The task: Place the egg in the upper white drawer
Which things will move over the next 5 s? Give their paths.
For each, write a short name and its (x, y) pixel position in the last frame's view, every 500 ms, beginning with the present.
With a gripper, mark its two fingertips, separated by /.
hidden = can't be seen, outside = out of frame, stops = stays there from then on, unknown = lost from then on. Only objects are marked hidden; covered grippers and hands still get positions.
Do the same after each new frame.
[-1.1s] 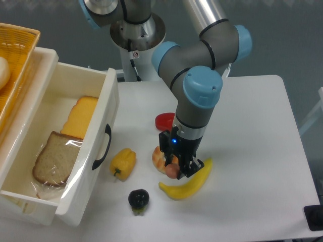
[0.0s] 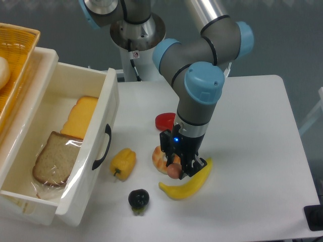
brown egg: (175, 171) (168, 165) (141, 148) (108, 128) (79, 117) (68, 118) (64, 120) (62, 123) (60, 124) (60, 126) (59, 127)
gripper: (178, 172)/(174, 169) (172, 168)/(167, 164) (145, 151)/(141, 147) (111, 129)/(108, 125) (82, 121)/(79, 117) (72, 122)/(70, 117) (67, 124)/(66, 119) (67, 126)/(66, 122) (64, 128)/(63, 123) (64, 130)/(63, 124) (64, 131)/(62, 123)

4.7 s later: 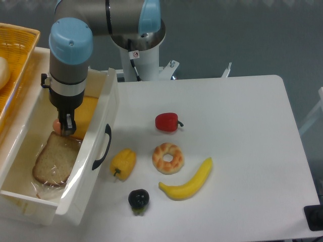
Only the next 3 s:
brown egg: (60, 127) (59, 127) (58, 127) (61, 121) (72, 100) (67, 97) (63, 95)
gripper: (64, 131)/(63, 124) (63, 132)/(61, 122) (64, 135)/(61, 119) (64, 135)/(61, 118) (64, 131)/(60, 111) (74, 123)/(64, 98) (84, 114)/(69, 91)

